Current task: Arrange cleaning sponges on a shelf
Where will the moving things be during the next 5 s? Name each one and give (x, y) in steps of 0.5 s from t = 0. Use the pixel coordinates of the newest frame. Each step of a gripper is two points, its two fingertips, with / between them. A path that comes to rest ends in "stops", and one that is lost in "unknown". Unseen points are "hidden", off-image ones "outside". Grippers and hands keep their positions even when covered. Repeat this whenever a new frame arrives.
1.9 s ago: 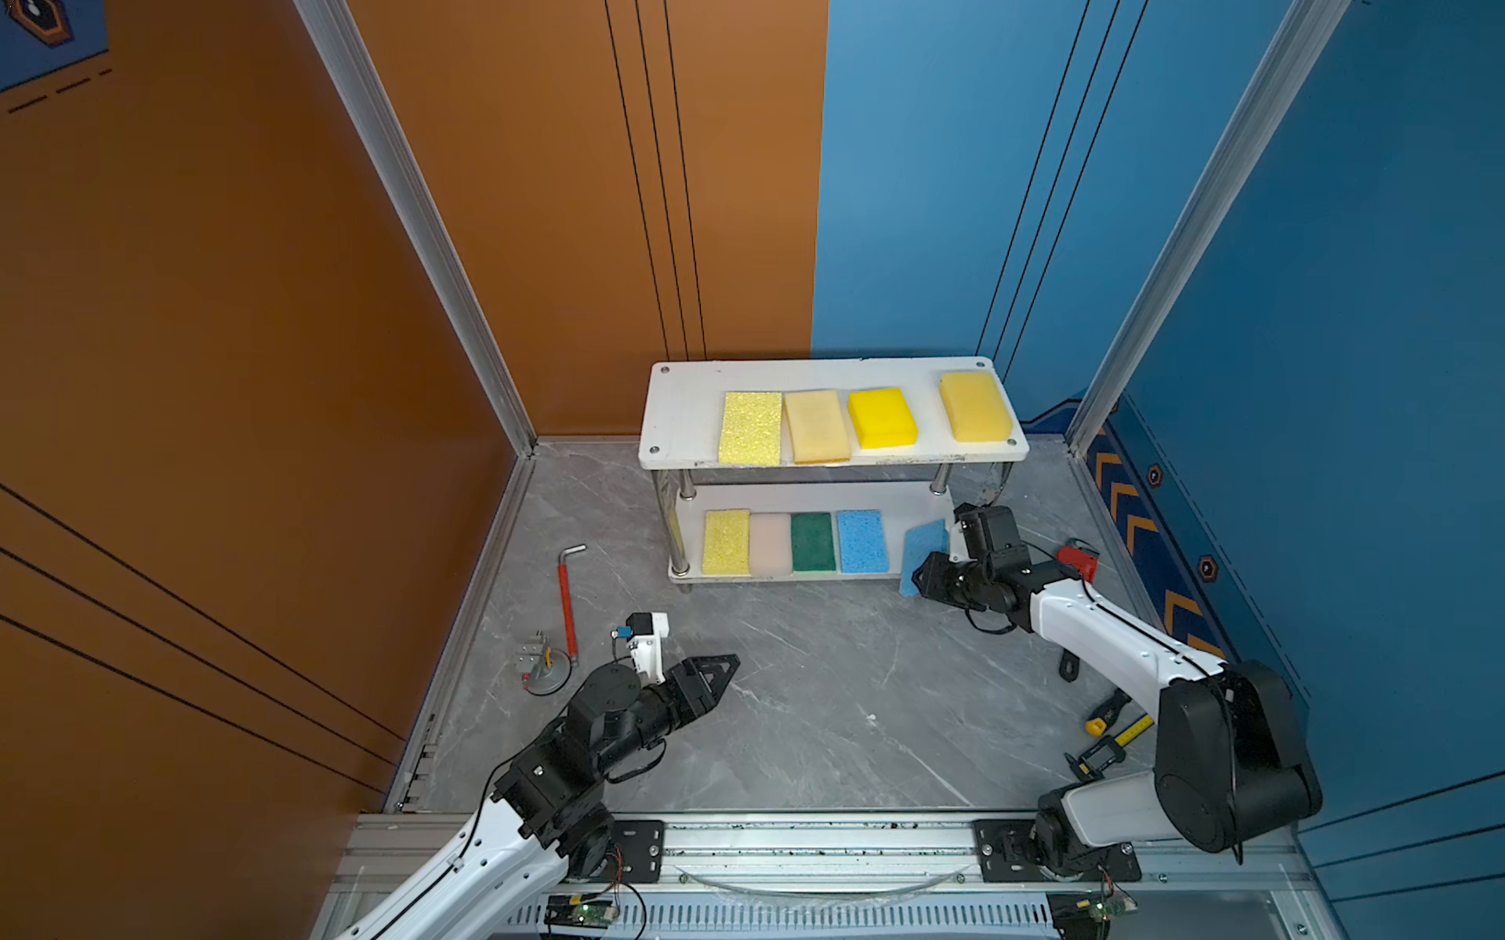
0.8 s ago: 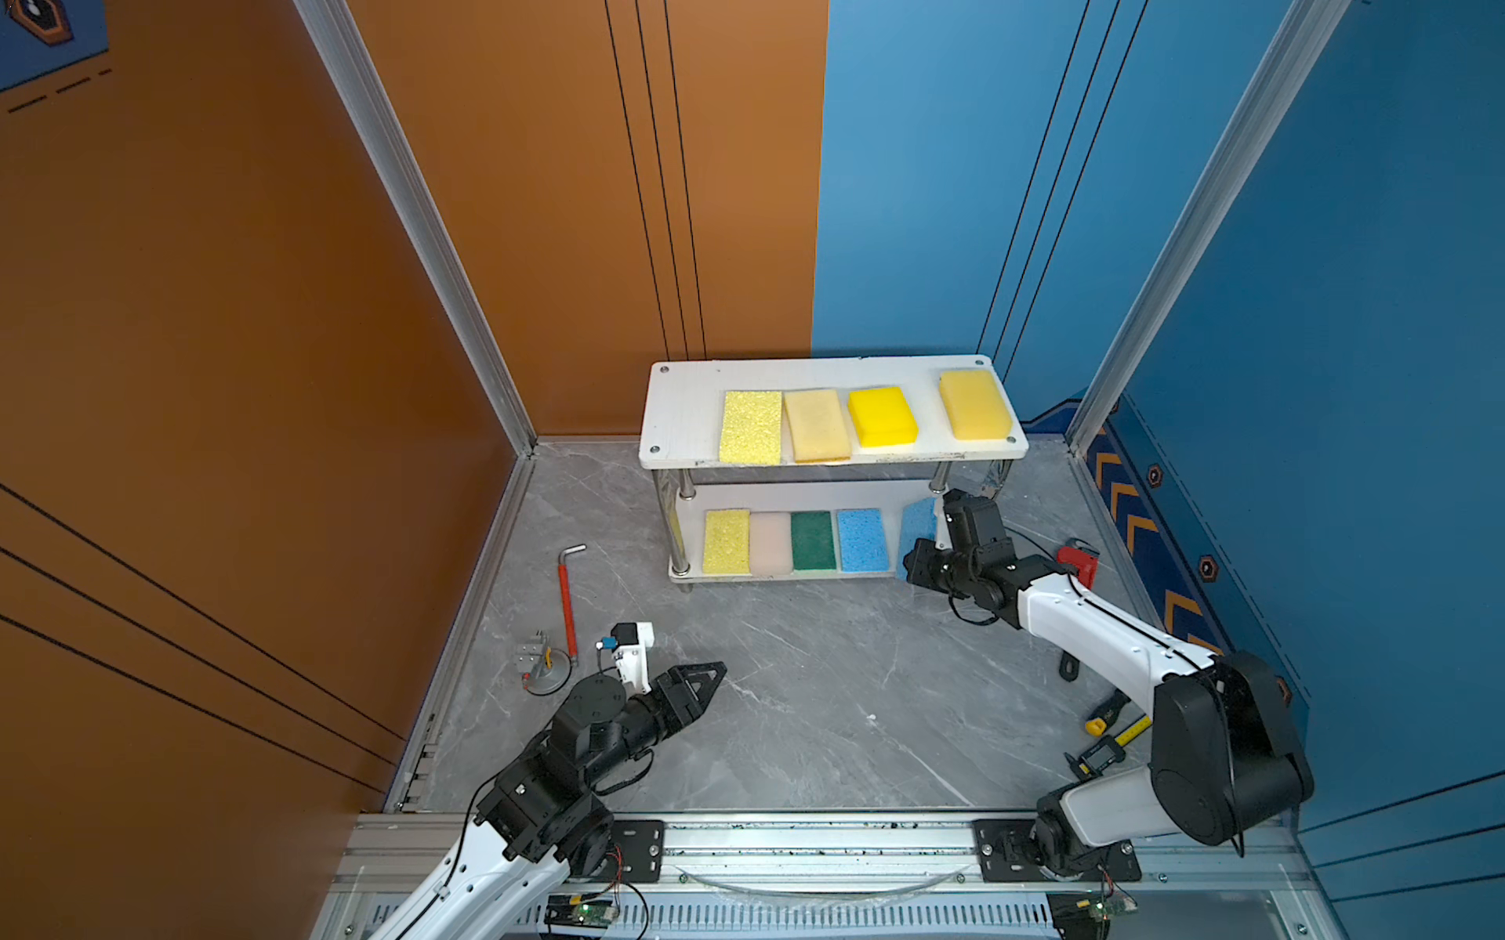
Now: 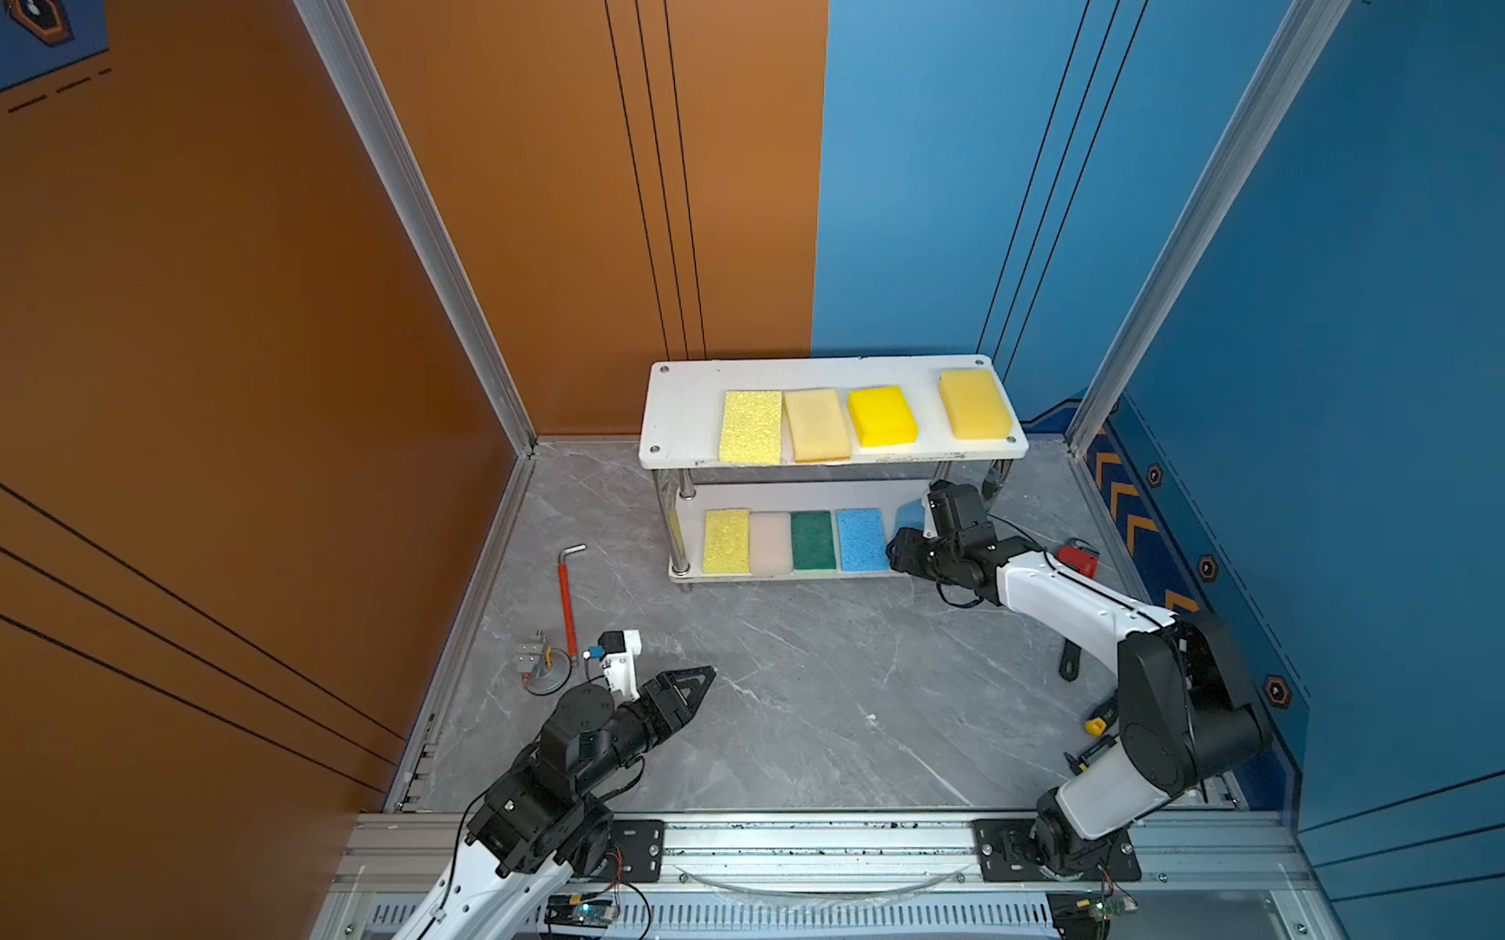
robot's right gripper: (888, 549)/(915, 557) (902, 552)/(937, 563) (909, 569)/(941, 580) (903, 558)/(929, 567) (901, 550)/(920, 557) (908, 550)/(925, 555) (909, 549)/(923, 552) (901, 542)/(903, 542) (898, 546)/(899, 546) (915, 558)/(916, 559) (909, 529)/(910, 529)

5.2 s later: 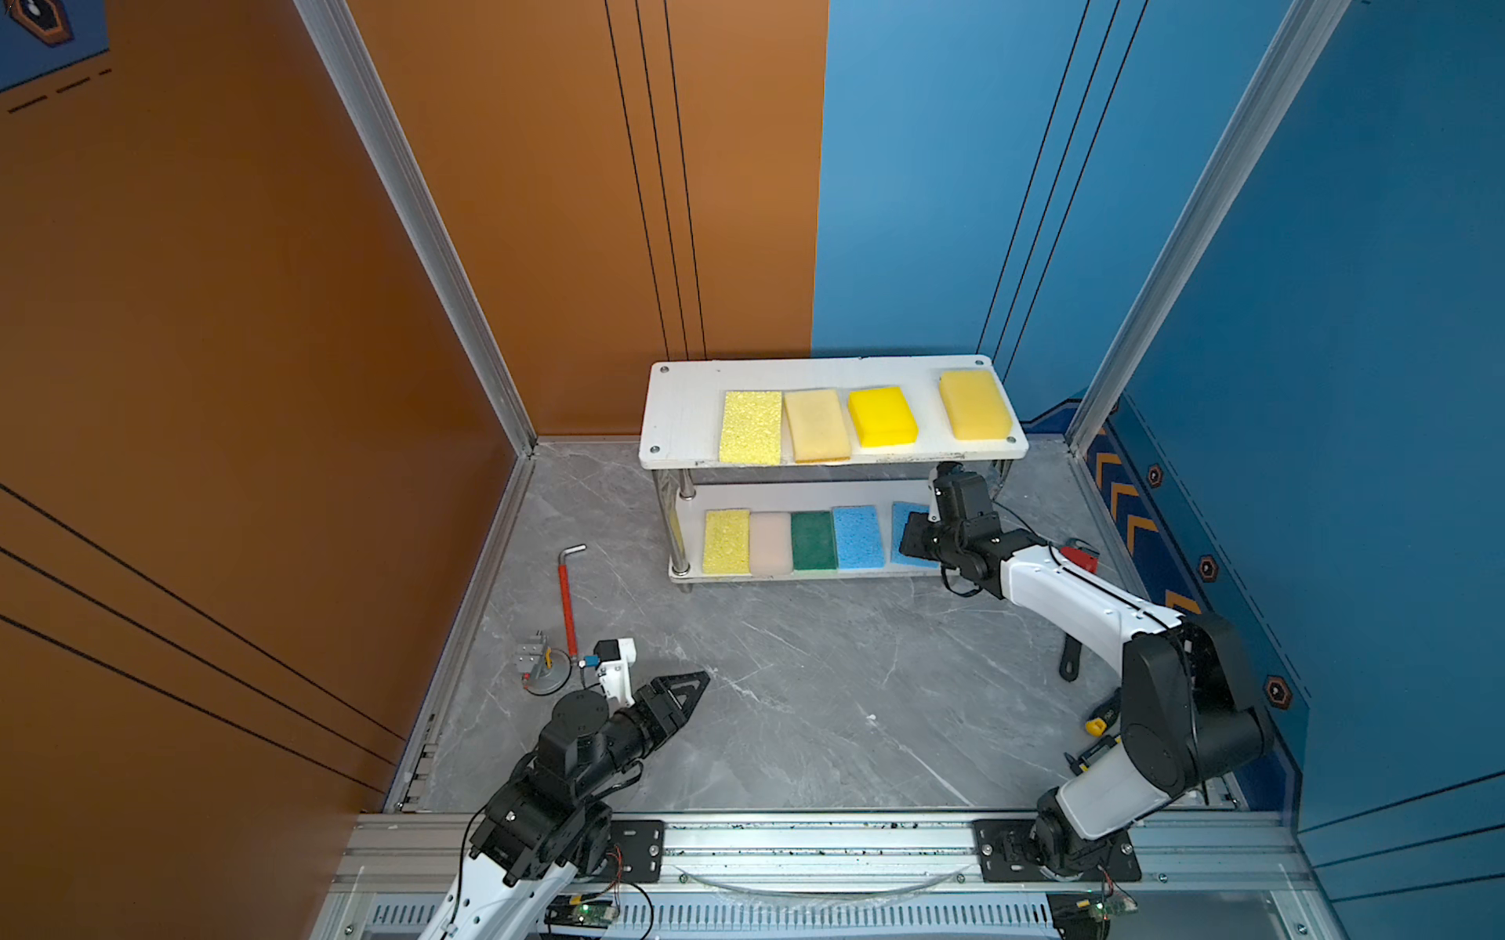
robot's left gripper: (695, 690)/(707, 677) (692, 689)/(704, 677) (691, 690)/(703, 677) (692, 692)/(704, 678) (691, 691)/(704, 678) (690, 690)/(702, 678) (690, 688)/(702, 674) (696, 677)/(710, 664) (695, 664)/(711, 653) (674, 656)/(694, 644) (662, 650)/(693, 637)
robot's right gripper: (911, 529)/(912, 530) (917, 532)/(917, 532) (919, 530)/(920, 530) (920, 534)/(921, 534) (917, 536)/(918, 536) (903, 539)/(905, 539) (909, 534)/(910, 534) (898, 555)/(899, 555) (895, 583)/(896, 583) (863, 611)/(865, 610) (840, 603)/(850, 599)

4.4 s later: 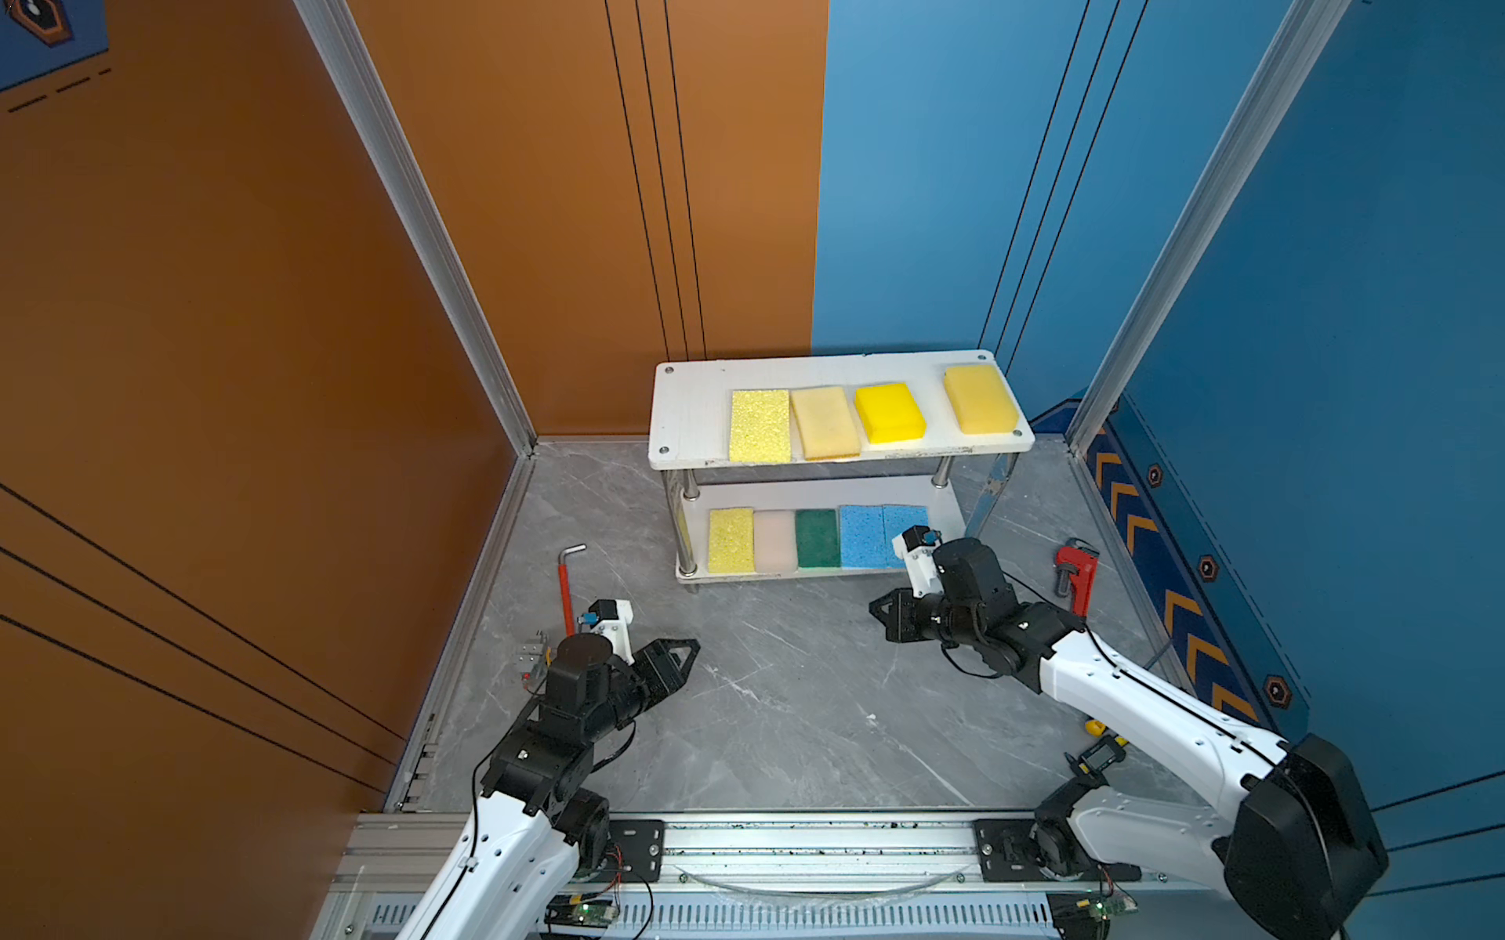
robot's left gripper: (679, 658)/(697, 645) (663, 651)/(691, 638) (654, 623)/(703, 612) (626, 601)/(682, 597) (611, 568)/(672, 564) (587, 568)/(650, 559) (561, 585)/(627, 573) (556, 586)/(623, 575) (551, 593)/(620, 582) (536, 601)/(605, 583) (523, 627)/(588, 600)
robot's right gripper: (870, 608)/(872, 608) (846, 603)/(850, 601) (827, 593)/(874, 566) (874, 532)/(928, 517) (991, 488)/(1051, 498) (996, 545)/(1051, 572) (937, 602)/(974, 642) (929, 571)/(956, 614) (929, 563)/(955, 606) (1047, 548)/(1089, 595) (1055, 542)/(1109, 576)

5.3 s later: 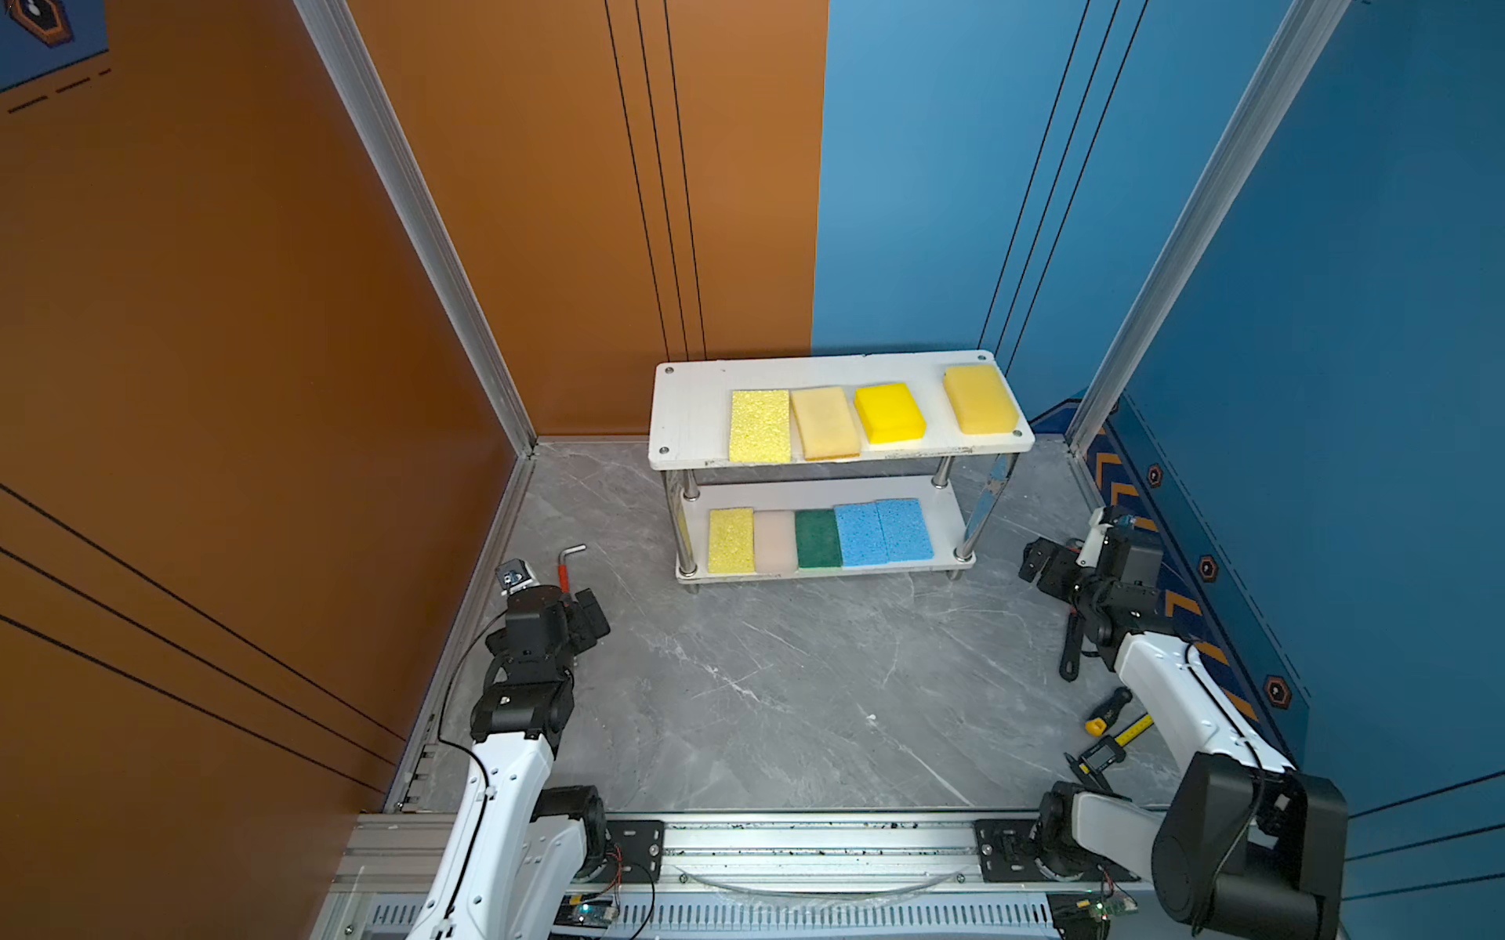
robot's left gripper: (520, 627)/(582, 597) (524, 609)/(584, 583) (549, 590)/(607, 572) (561, 578)/(619, 564) (567, 573)/(625, 562) (578, 563)/(635, 556) (584, 566)/(641, 561) stops
robot's right gripper: (1028, 548)/(1083, 572) (992, 555)/(1046, 568) (985, 542)/(1040, 553) (977, 542)/(1032, 551) (976, 543)/(1030, 551) (976, 543)/(1030, 550) (974, 545)/(1029, 552) stops

